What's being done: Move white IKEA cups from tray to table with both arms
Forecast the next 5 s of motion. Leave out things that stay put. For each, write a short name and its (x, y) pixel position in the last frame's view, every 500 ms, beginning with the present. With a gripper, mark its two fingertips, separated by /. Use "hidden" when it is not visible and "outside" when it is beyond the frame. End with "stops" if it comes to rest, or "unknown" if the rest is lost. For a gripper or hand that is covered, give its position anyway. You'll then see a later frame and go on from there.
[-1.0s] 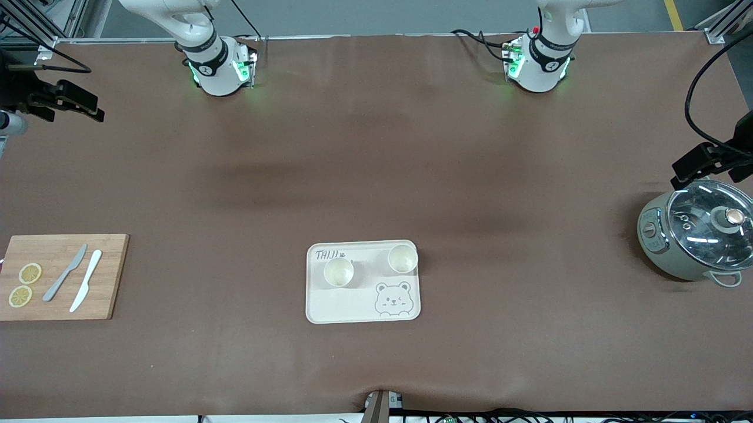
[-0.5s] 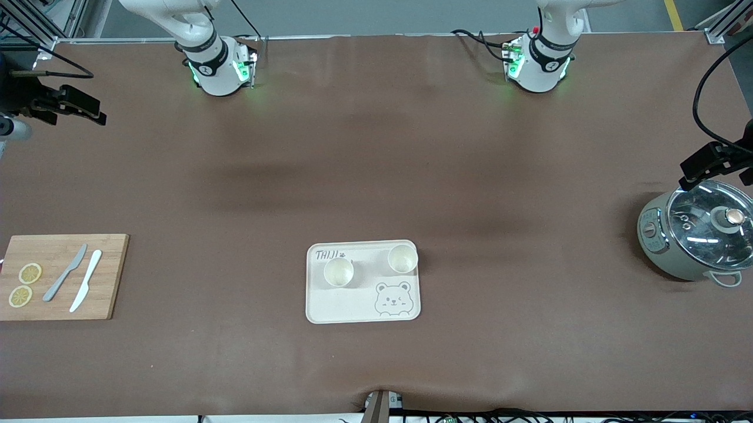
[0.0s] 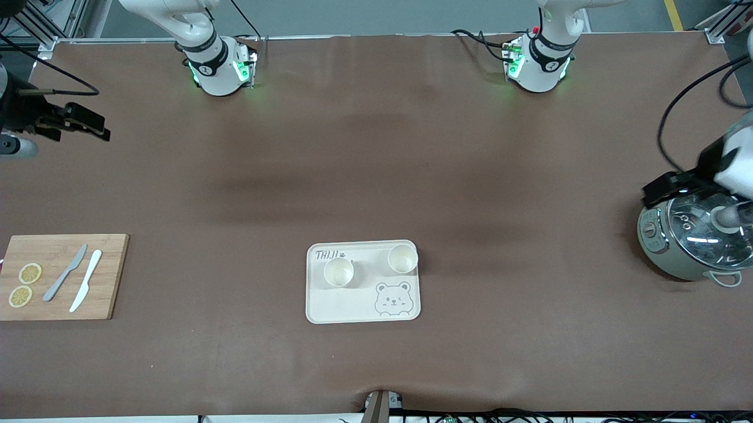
white cup: (402, 258) (402, 258) (402, 258) (402, 258) (402, 258) (402, 258) (402, 258) (415, 273) (429, 287) (473, 306) (517, 316)
robot's left gripper: (647, 204)/(695, 196) (566, 224)/(608, 219) (497, 256)/(533, 247) (439, 272)/(470, 259) (407, 270)/(438, 258) (398, 266)/(428, 255) (404, 263)/(418, 257) (417, 269)/(418, 269) (436, 282)/(437, 281) (479, 301)/(480, 300) (527, 313)/(528, 312)
robot's right gripper: (63, 138)/(108, 137) (116, 196)/(155, 196) (212, 229)/(249, 230) (268, 249)/(302, 254) (287, 257)/(320, 261) (295, 263)/(327, 267) (304, 264)/(335, 268) (309, 265)/(339, 269) (317, 268)/(333, 270) (325, 270)/(327, 270) (322, 273)/(323, 273)

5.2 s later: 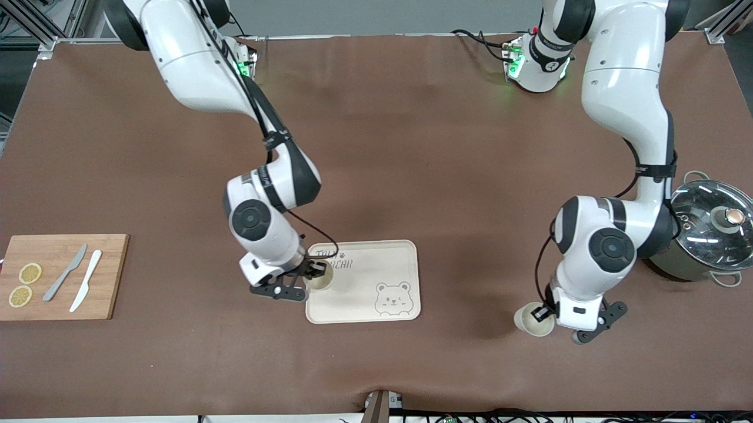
white cup: (316, 274) (241, 281) (183, 280) (166, 283) (179, 290) (182, 294) stops
white cup: (534, 318) (576, 320) (590, 320) stops
robot's left gripper: (544, 313)/(544, 312) (588, 314)/(589, 313) (600, 315)/(601, 314) (593, 319)/(605, 309) (594, 330)/(620, 310) (611, 306)/(649, 296) (632, 272)/(674, 264) (654, 240)/(700, 232) (668, 229)/(716, 220) (678, 222)/(726, 213) (678, 222)/(727, 213)
robot's right gripper: (310, 275)/(311, 275) (229, 283)/(231, 283) (168, 285)/(169, 285) (156, 291)/(157, 291) (169, 297)/(170, 296) (174, 302)/(175, 301) (174, 303)/(177, 302) (158, 310)/(185, 299) (133, 293)/(167, 278) (80, 215)/(122, 202) (44, 149)/(91, 140)

